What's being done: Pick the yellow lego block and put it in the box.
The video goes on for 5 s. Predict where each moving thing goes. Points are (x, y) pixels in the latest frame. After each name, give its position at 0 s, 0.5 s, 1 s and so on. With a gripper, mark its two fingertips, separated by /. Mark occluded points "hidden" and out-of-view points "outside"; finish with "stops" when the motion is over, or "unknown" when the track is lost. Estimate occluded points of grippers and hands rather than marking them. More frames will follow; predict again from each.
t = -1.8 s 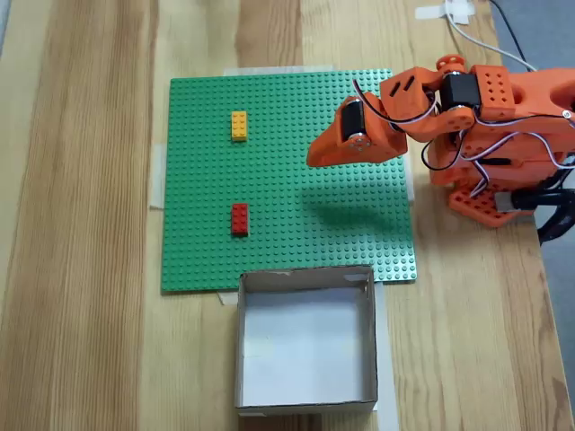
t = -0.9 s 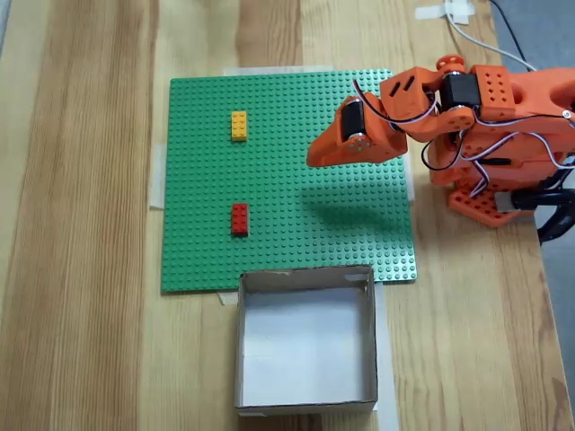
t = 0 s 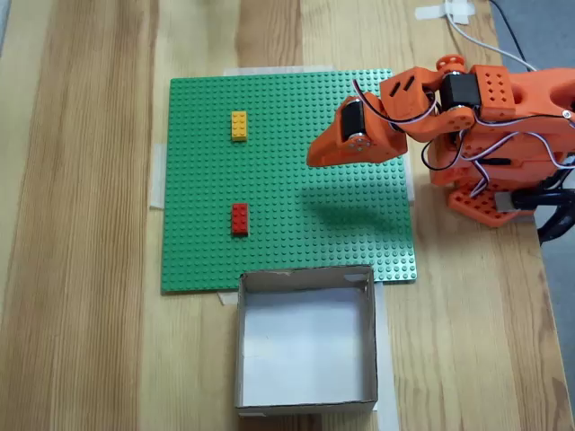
gripper: (311, 167)/(311, 167) (311, 167)/(311, 167) (311, 167)/(311, 167) (311, 167)/(311, 167) (311, 167)/(311, 167) (311, 167)/(311, 167) (311, 167)/(311, 167) (313, 167)/(313, 167) (318, 158)/(318, 158) (304, 131)/(304, 131) (290, 106)/(290, 106)

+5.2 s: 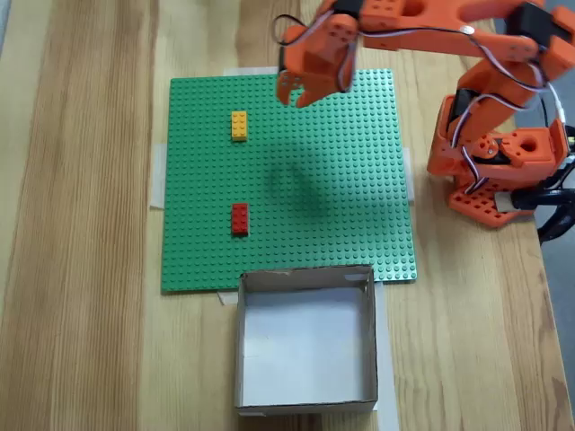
gripper: (293, 109)/(286, 108) (275, 103)/(262, 100) (259, 106)/(245, 102) (255, 112)/(232, 106) (256, 115)/(232, 108) (254, 125)/(229, 120) (257, 132)/(231, 128) (256, 133)/(230, 130) (251, 133)/(225, 130) (247, 128)/(221, 124) (249, 126)/(224, 121)

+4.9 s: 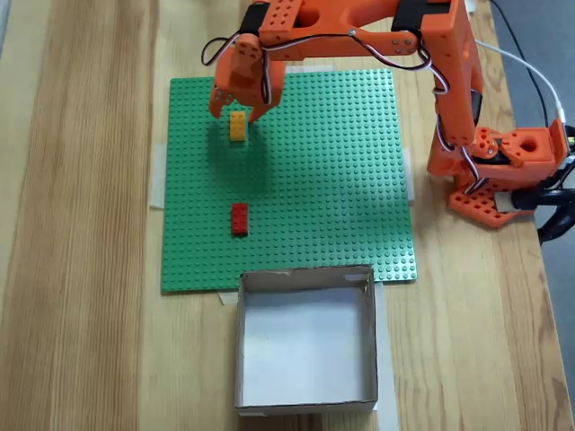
gripper: (249, 126)/(224, 121) (252, 125)/(228, 122) (252, 123)/(228, 119) (248, 125)/(224, 121) (249, 131)/(225, 127) (250, 135)/(231, 132) (249, 135)/(234, 132) (248, 135)/(236, 133) (247, 135)/(235, 133) (249, 132)/(237, 130) (245, 123)/(232, 120)

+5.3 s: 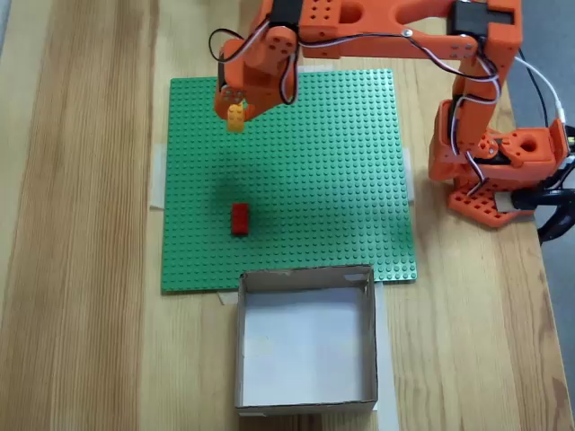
yellow lego block: (235, 118) (244, 146) (263, 199) (297, 264) (315, 303) hidden hidden hidden hidden hidden (298, 366)
gripper: (240, 123)/(227, 122) (245, 145)/(231, 145) (258, 197)/(244, 200) (292, 262)/(280, 269) (313, 300)/(302, 309) (315, 314)/(304, 324) (314, 339)/(303, 348) (313, 350)/(303, 359) (310, 354)/(299, 363) (305, 346)/(283, 363) (292, 300)/(275, 308)

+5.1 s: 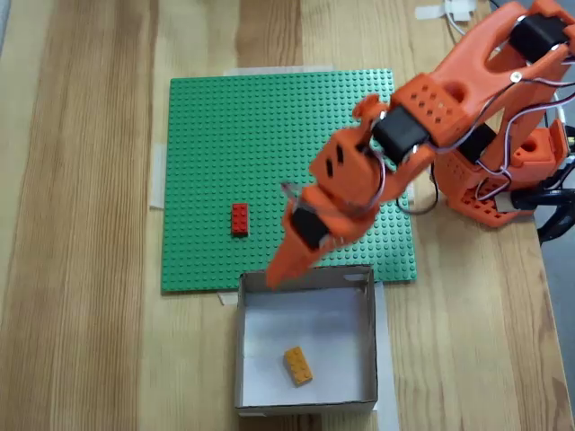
gripper: (287, 283)/(271, 289) (245, 177)/(230, 172) (268, 132)/(256, 124) (294, 149)/(287, 143) (298, 159)/(294, 156) (310, 174)/(310, 174) stops

